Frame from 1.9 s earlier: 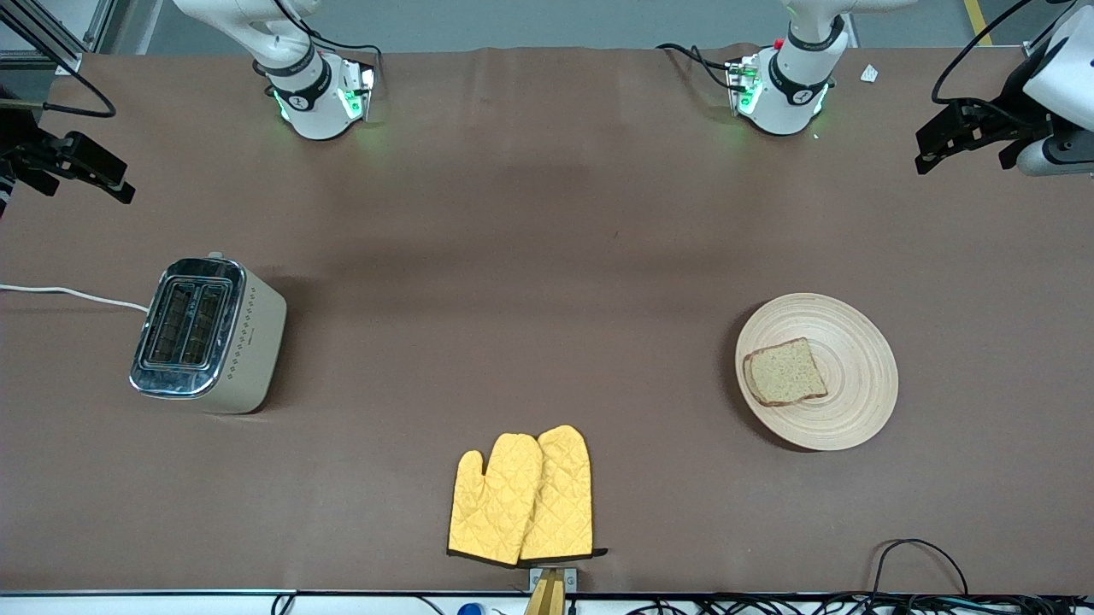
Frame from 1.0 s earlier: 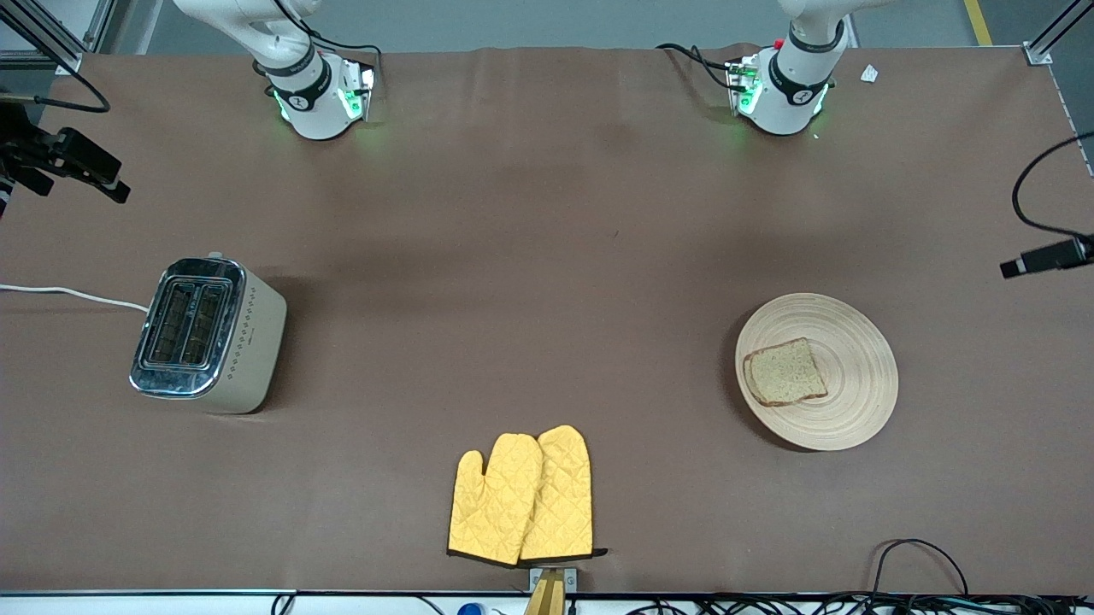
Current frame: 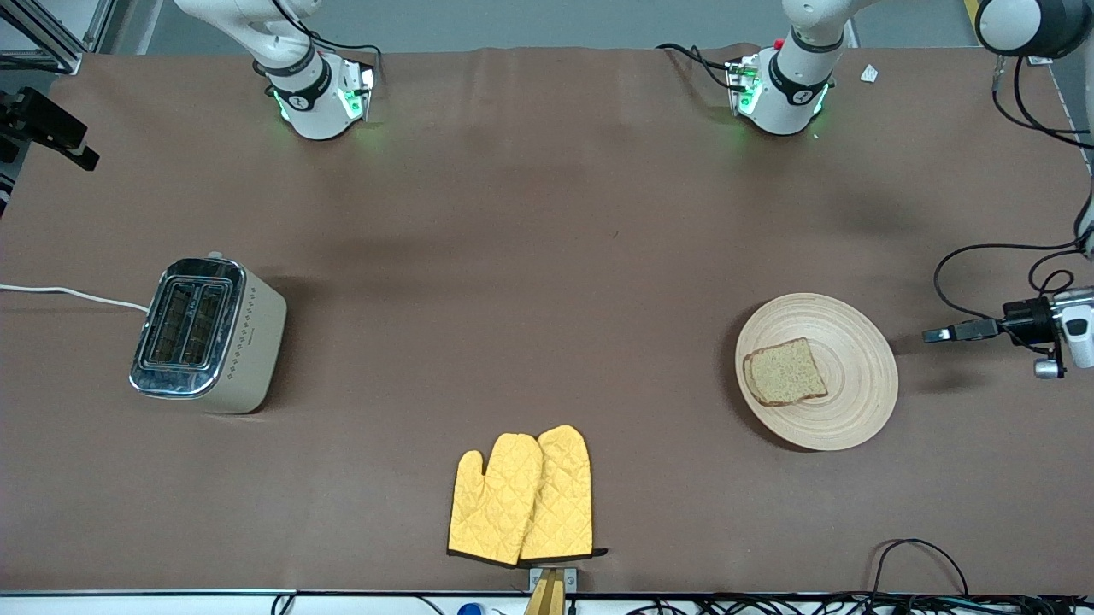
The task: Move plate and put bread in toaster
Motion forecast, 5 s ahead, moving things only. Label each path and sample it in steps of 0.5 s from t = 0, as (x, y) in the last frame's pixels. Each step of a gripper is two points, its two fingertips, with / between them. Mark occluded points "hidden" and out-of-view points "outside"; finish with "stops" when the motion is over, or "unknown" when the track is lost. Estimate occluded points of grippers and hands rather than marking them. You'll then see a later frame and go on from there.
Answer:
round wooden plate: (817, 371) (817, 371) (817, 371) (778, 376) (678, 351) (590, 324) (553, 317) stops
slice of bread: (785, 372) (785, 372) (785, 372) (744, 379) (643, 350) (558, 322) (523, 315) stops
robot's left gripper: (925, 338)/(930, 338) (891, 354)/(891, 356) (866, 366)/(866, 366) (838, 377)/(838, 378) (729, 363)/(729, 365) (631, 335)/(632, 337) (597, 327)/(598, 329) (592, 328)/(600, 335) (678, 372)/(705, 375) (816, 362)/(861, 366) (900, 285)/(965, 286)
robot's right gripper: (19, 157)/(93, 164) (4, 154)/(81, 160) (24, 170)/(98, 175) (11, 171)/(89, 178) (10, 172)/(89, 179) (10, 174)/(88, 181) (14, 175)/(93, 181) (15, 175)/(93, 181) (14, 178)/(93, 184) (82, 217)/(150, 218) (213, 236)/(275, 236)

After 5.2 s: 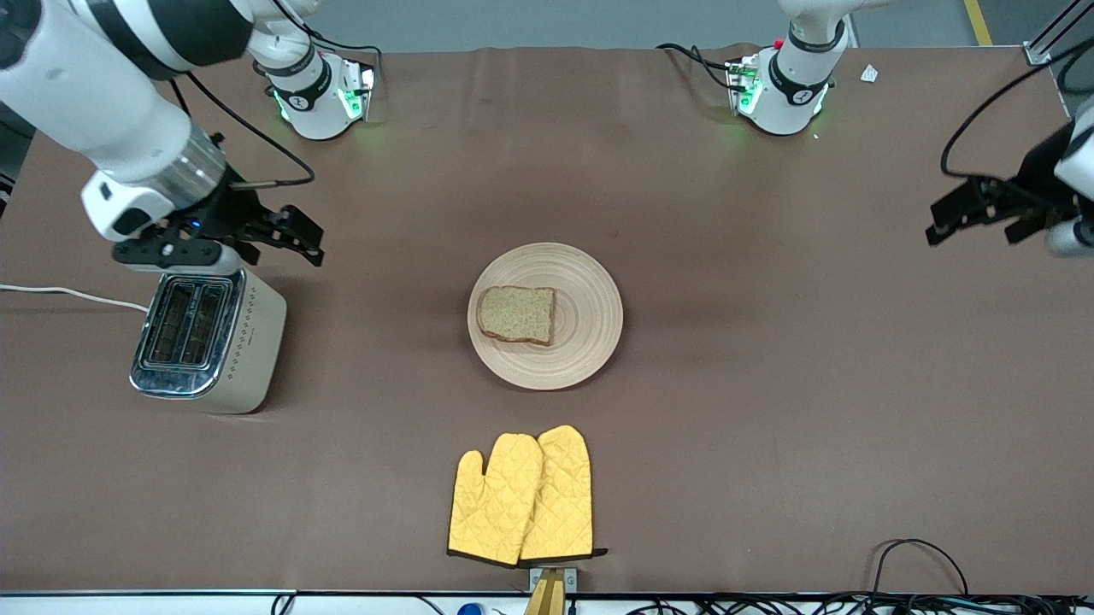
robot's left gripper: (932, 239)/(1004, 238) (921, 176)/(996, 175) (916, 169)/(992, 169) (917, 170)/(992, 169) (918, 171)/(993, 170) (918, 171)/(992, 170) (916, 174)/(991, 173) stops
robot's right gripper: (258, 258)/(317, 259) (357, 274)/(408, 280) (418, 286)/(464, 297) (447, 308)/(490, 320) (463, 306)/(506, 319) (472, 310)/(503, 320) (475, 313)/(503, 322) (479, 313)/(502, 320) (479, 314)/(501, 321) (488, 318)/(492, 319) (489, 318)/(490, 318)

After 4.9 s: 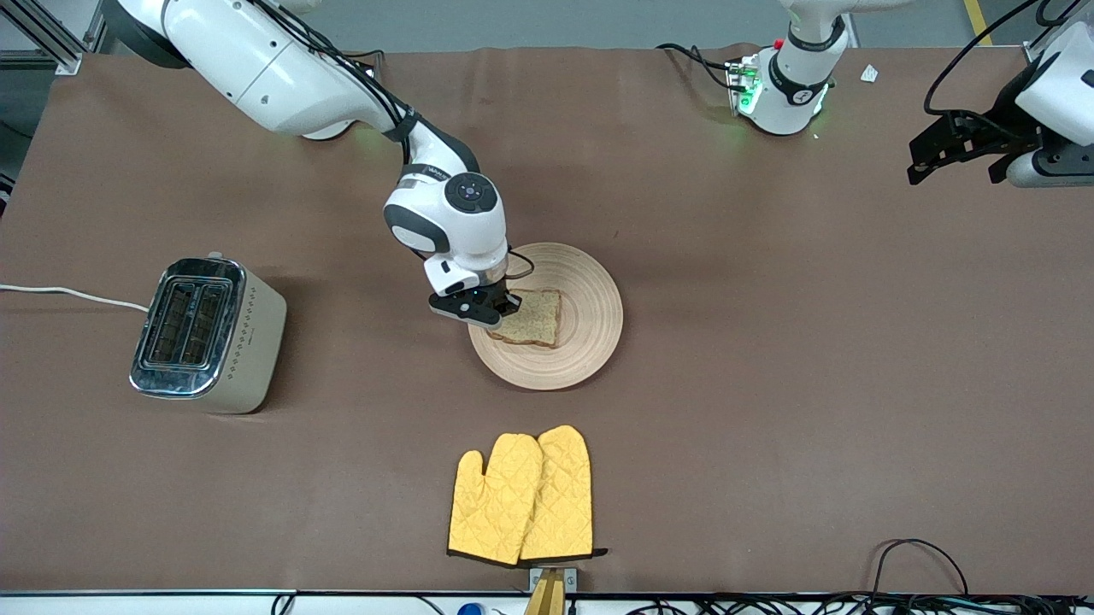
slice of bread: (523, 318) (513, 309) (464, 311) (332, 321) (223, 303) (190, 290) (184, 307) hidden hidden hidden hidden
robot's right gripper: (489, 318)/(491, 319) (489, 301)/(490, 301) (445, 284)/(446, 285) (292, 321)/(294, 322) (172, 290)/(174, 291) (126, 276)/(128, 277) (117, 289)/(120, 290) (122, 308)/(124, 309) (120, 314)/(123, 315) (139, 323)/(141, 323) (144, 330)/(168, 340)

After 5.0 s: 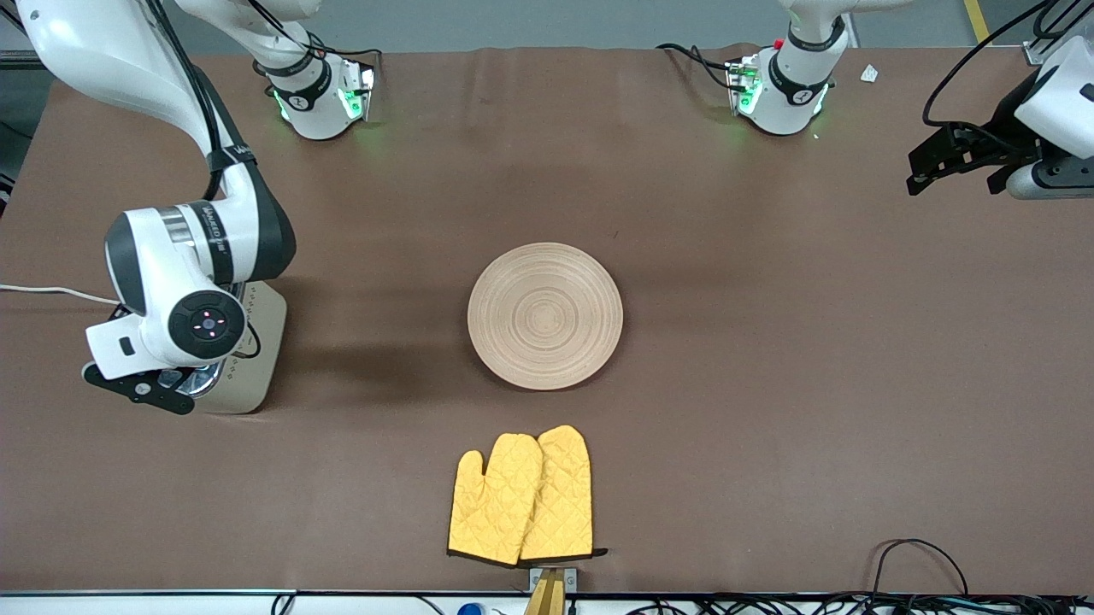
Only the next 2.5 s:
robot's left gripper: (913, 188)/(987, 187) (914, 188)/(987, 187) (914, 189)/(988, 188) (917, 195)/(991, 195) (934, 195)/(1011, 194) (932, 193)/(1011, 192)
robot's right gripper: (144, 330)/(172, 342) (166, 335)/(225, 362) (66, 326)/(135, 343) outside/(53, 282) stops

